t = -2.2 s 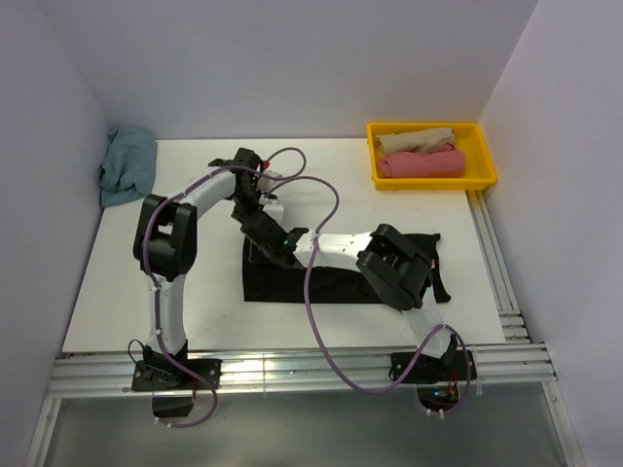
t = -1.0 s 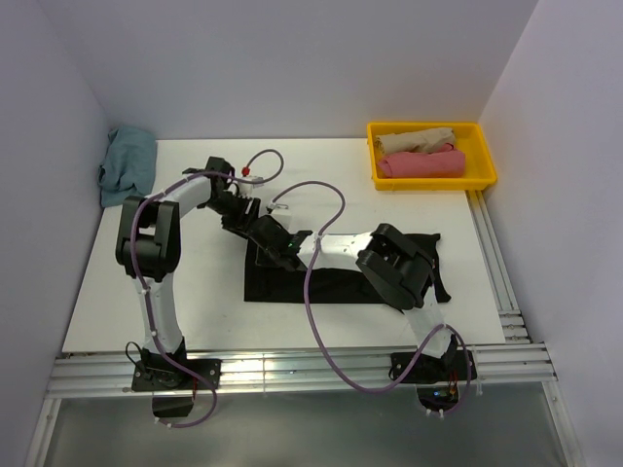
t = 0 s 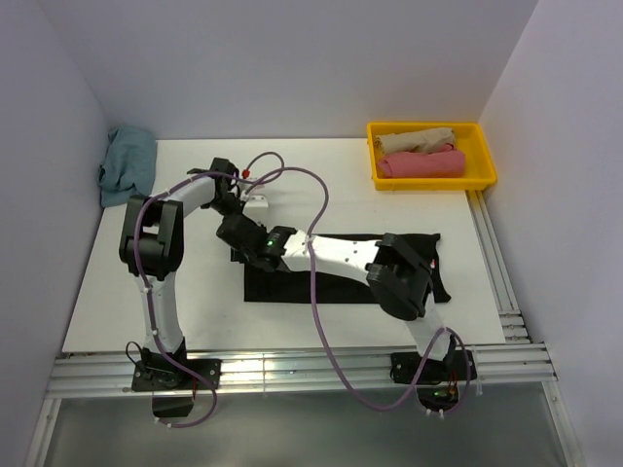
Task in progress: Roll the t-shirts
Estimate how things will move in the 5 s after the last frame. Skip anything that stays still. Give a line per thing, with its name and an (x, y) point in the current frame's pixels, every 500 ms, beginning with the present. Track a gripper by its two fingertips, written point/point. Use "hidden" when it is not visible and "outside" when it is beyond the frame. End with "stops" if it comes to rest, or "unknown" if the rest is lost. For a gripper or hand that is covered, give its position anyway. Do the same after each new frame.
robot's left gripper: (254, 240)/(254, 240) (254, 241)/(254, 241) (254, 240)/(254, 240) (252, 240)/(252, 240) (248, 231)/(258, 233) (241, 226)/(254, 228) (250, 242)/(261, 243) (263, 243)/(268, 244) (262, 243)/(262, 243) stops
robot's right gripper: (237, 249)/(249, 249) (245, 263)/(258, 261) (240, 264)/(255, 262) (251, 265)/(251, 265) (255, 267)/(256, 268) (263, 267)/(263, 267) (261, 262)/(261, 262) (262, 262)/(262, 262) (267, 258)/(273, 265) (252, 245)/(265, 248) (251, 270)/(267, 270)

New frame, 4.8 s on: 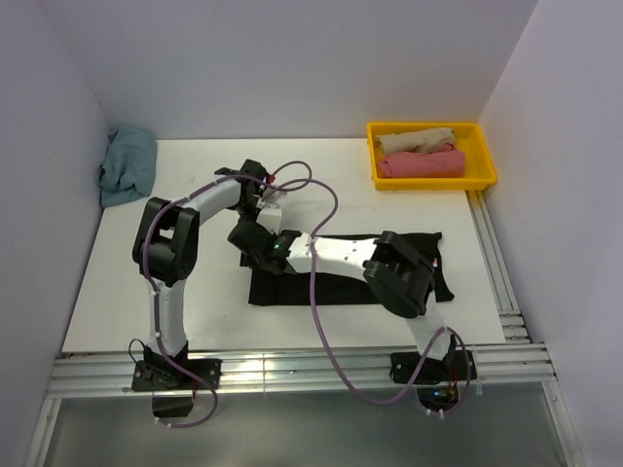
robot's left gripper: (262, 246)/(262, 246) (262, 245)/(262, 245) (262, 245)/(263, 246) (262, 225)/(275, 229) (260, 251)/(270, 251) (270, 247)/(279, 246) (277, 250)/(277, 250) stops
robot's right gripper: (246, 257)/(260, 258) (252, 273)/(269, 272) (260, 276)/(262, 276) (275, 276)/(275, 276) (273, 273)/(273, 273) (273, 272)/(273, 272) (271, 264)/(279, 272) (272, 267)/(288, 273) (271, 281)/(289, 285) (270, 288)/(277, 290) (274, 295)/(276, 296)

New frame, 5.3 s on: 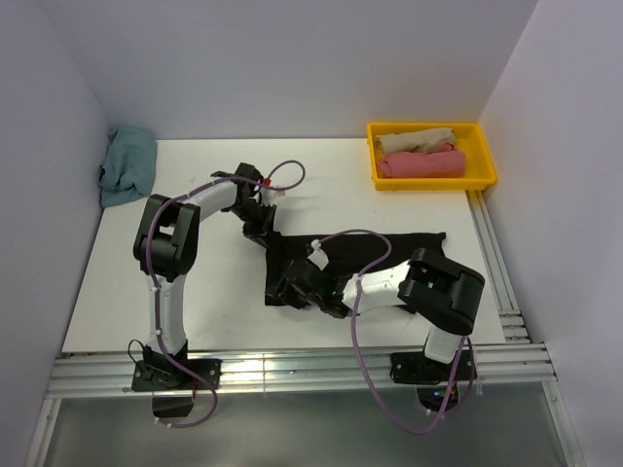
robot's left gripper: (273, 249)/(273, 249) (271, 249)/(271, 249) (271, 249)/(271, 249) (272, 249)/(272, 249) (272, 248)/(272, 248) (267, 228)/(279, 230) (260, 245)/(271, 245) (277, 252)/(282, 251) (279, 250)/(279, 250) (273, 248)/(273, 248) (274, 248)/(274, 248)
robot's right gripper: (267, 291)/(276, 296) (274, 290)/(292, 295) (254, 255)/(271, 257) (265, 270)/(280, 269) (268, 273)/(275, 273) (276, 279)/(277, 279) (278, 277)/(279, 278) (280, 278)/(280, 278) (267, 260)/(281, 266) (271, 266)/(286, 267) (262, 269)/(277, 267)

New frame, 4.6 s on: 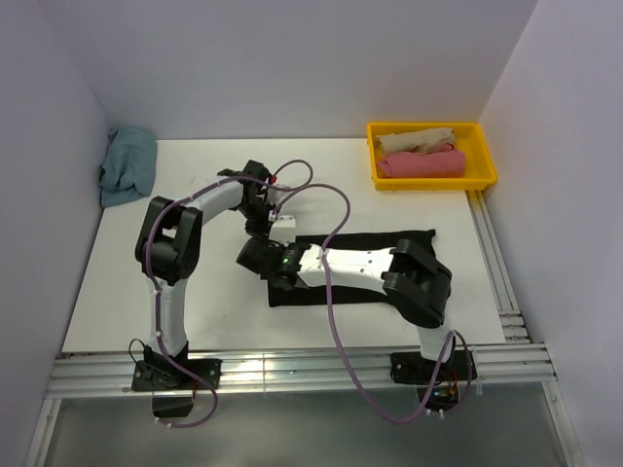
robot's left gripper: (274, 247)/(274, 247) (274, 247)/(274, 247) (275, 247)/(275, 248) (272, 227)/(285, 229) (265, 241)/(279, 241) (276, 246)/(285, 246) (279, 245)/(279, 245) stops
robot's right gripper: (271, 267)/(286, 266) (262, 271)/(277, 269) (274, 278)/(278, 277) (283, 282)/(285, 282) (283, 275)/(283, 276) (281, 276)/(281, 277) (278, 263)/(289, 270) (267, 258)/(282, 259) (272, 268)/(285, 268) (265, 265)/(279, 263) (267, 274)/(281, 271)

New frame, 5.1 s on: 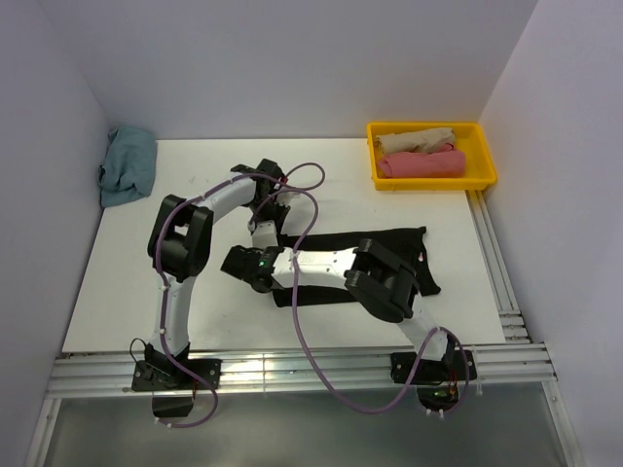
robot's left gripper: (278, 248)/(278, 248) (275, 239)/(288, 242) (264, 228)/(278, 229) (270, 243)/(282, 243) (274, 244)/(274, 244) stops
robot's right gripper: (268, 274)/(282, 272) (277, 277)/(280, 277) (279, 273)/(281, 274) (272, 270)/(272, 271) (265, 259)/(275, 265) (269, 282)/(284, 285) (272, 296)/(274, 297) (269, 299)/(287, 301) (252, 262)/(272, 263) (258, 266)/(276, 264) (265, 271)/(279, 269)

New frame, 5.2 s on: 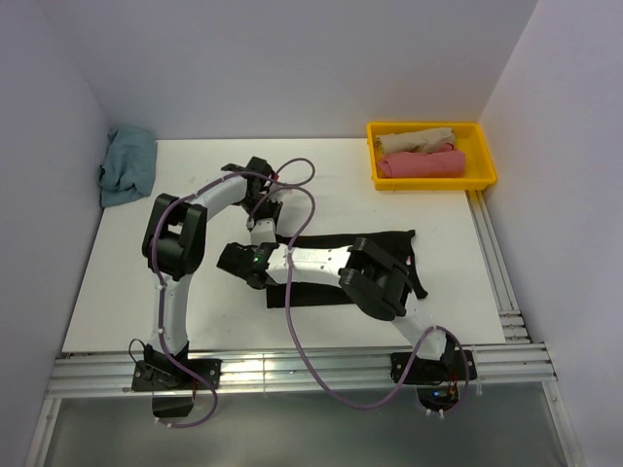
robot's left gripper: (274, 245)/(274, 245) (272, 228)/(290, 231) (267, 241)/(283, 241) (274, 245)/(280, 245) (274, 243)/(274, 244) (276, 244)/(276, 244) (277, 245)/(277, 245) (277, 245)/(277, 245) (277, 245)/(278, 245) (271, 237)/(288, 241) (254, 228)/(271, 229)
robot's right gripper: (269, 272)/(278, 271) (279, 272)/(283, 272) (279, 270)/(281, 271) (273, 272)/(275, 274) (265, 260)/(279, 265) (269, 262)/(284, 263) (269, 265)/(282, 263) (260, 263)/(273, 262) (268, 270)/(281, 267) (274, 272)/(279, 271) (275, 269)/(279, 270)

